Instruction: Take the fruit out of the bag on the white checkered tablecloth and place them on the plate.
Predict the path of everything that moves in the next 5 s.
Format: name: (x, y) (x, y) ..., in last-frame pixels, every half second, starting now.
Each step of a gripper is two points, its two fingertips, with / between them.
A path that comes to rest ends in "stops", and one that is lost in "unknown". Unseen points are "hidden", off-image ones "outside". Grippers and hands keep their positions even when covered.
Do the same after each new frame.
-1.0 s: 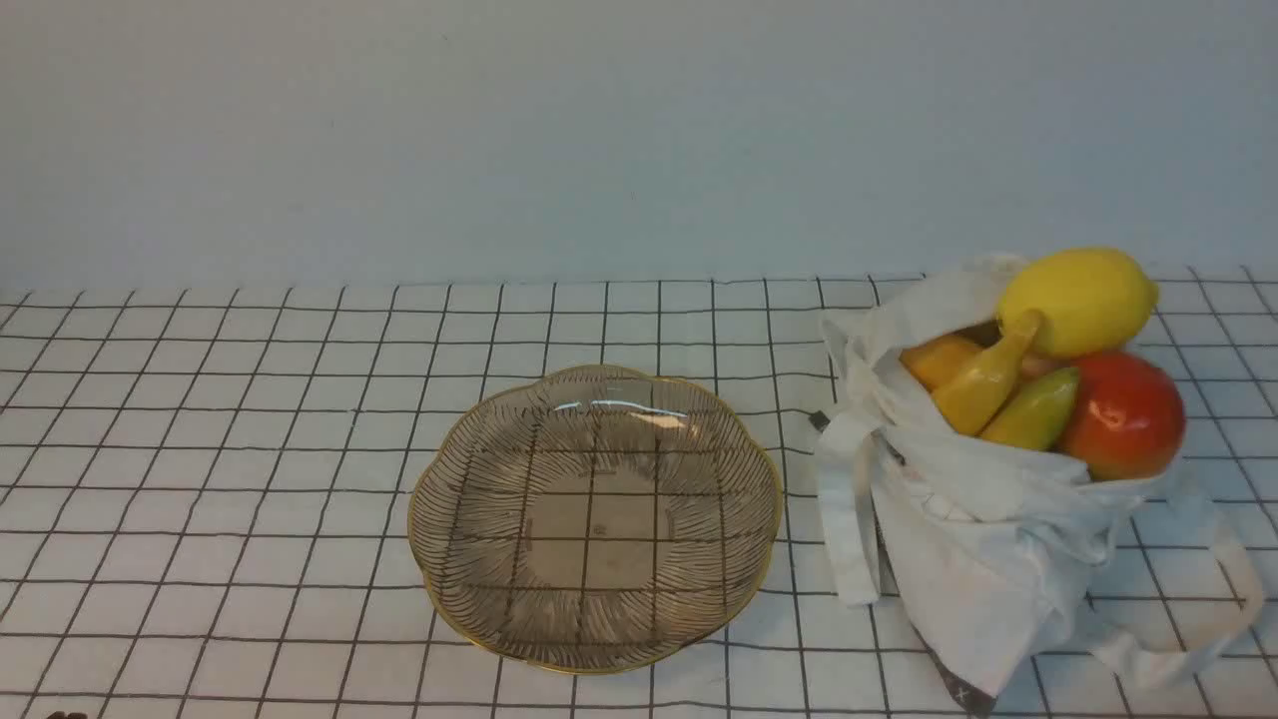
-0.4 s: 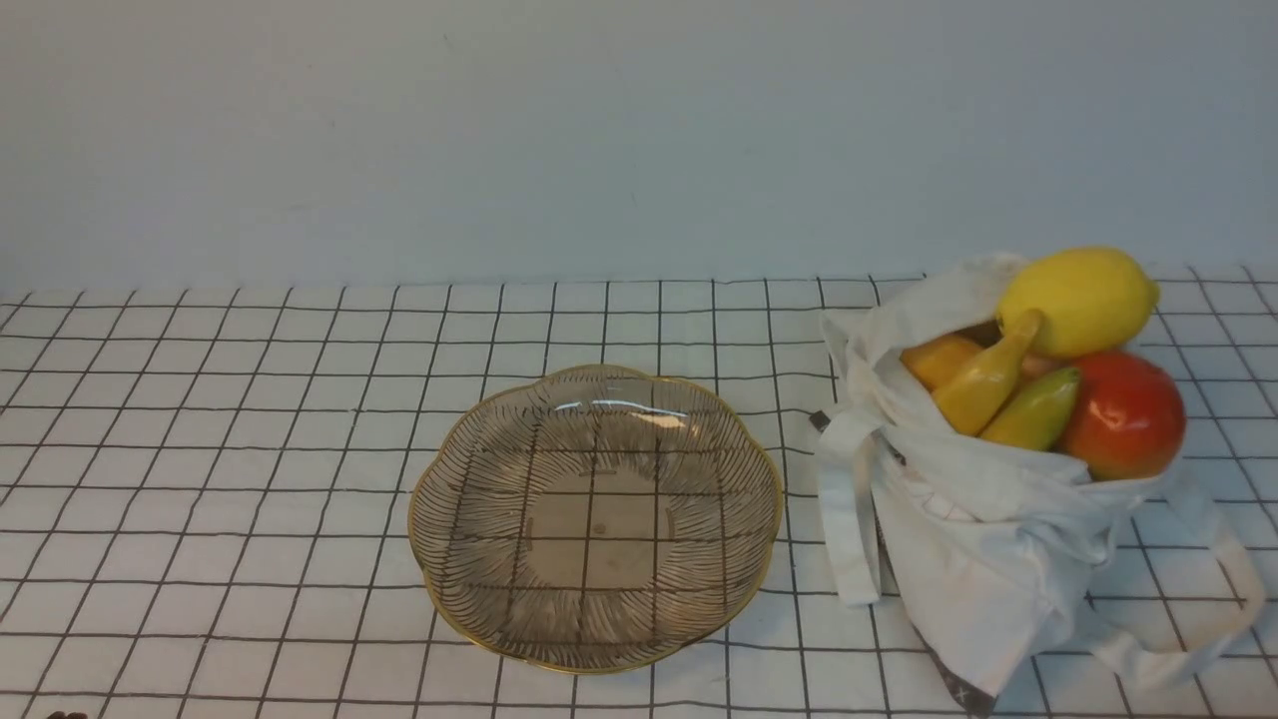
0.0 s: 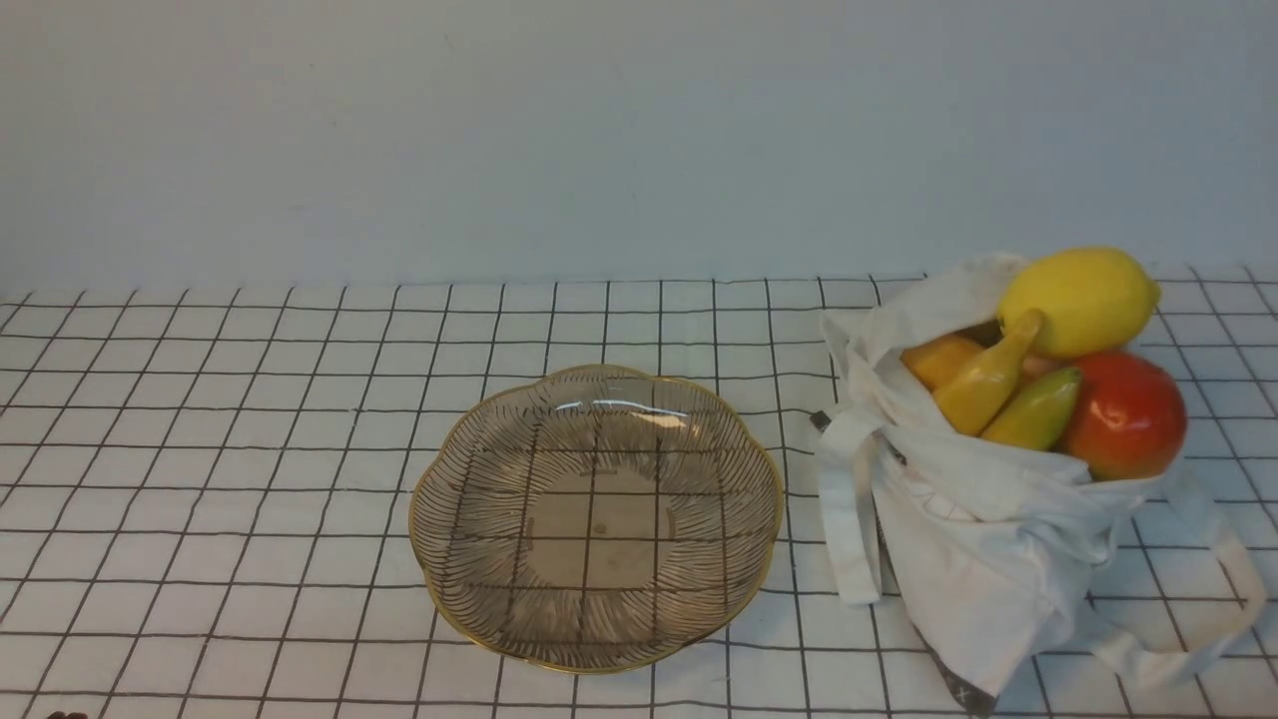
yellow lemon: (1078, 302) (1078, 302) (1078, 302) (1078, 302) (1078, 302) (1078, 308) (1128, 228) (759, 318) (712, 409) (664, 501) (617, 593)
bunch of bananas: (992, 391) (992, 391) (992, 391) (992, 391) (992, 391) (1026, 387) (1022, 389) (1022, 389) (1027, 389) stops
red mango: (1118, 417) (1118, 417) (1118, 417) (1118, 417) (1118, 417) (1142, 415) (1138, 415) (1138, 415) (1142, 416) stops
robot's right gripper: outside outside outside (1238, 265)/(1254, 267) (1074, 250)/(1183, 263) (1022, 297)/(1121, 317) (1071, 216)/(1167, 232) (711, 312)/(798, 296) (599, 523)/(681, 485) (640, 333)/(724, 292) outside

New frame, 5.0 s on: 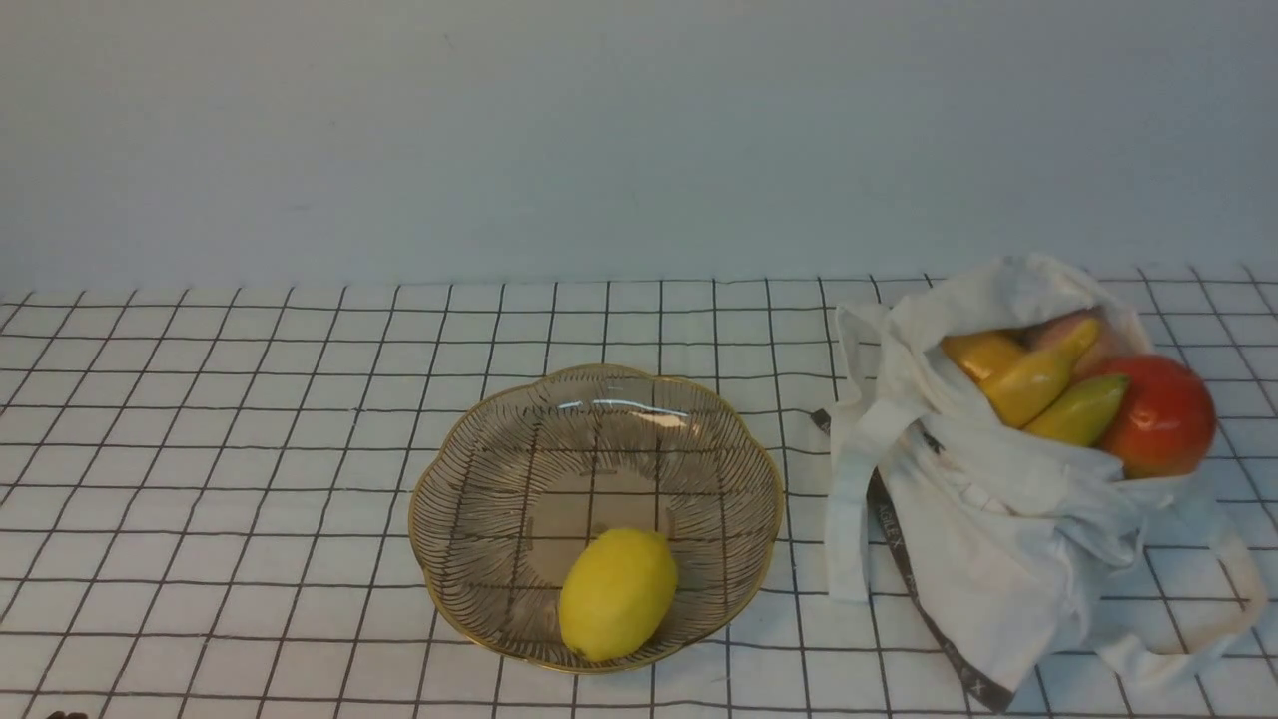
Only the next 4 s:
robot's right gripper: outside outside (1268, 563)/(1268, 563) outside outside outside stops

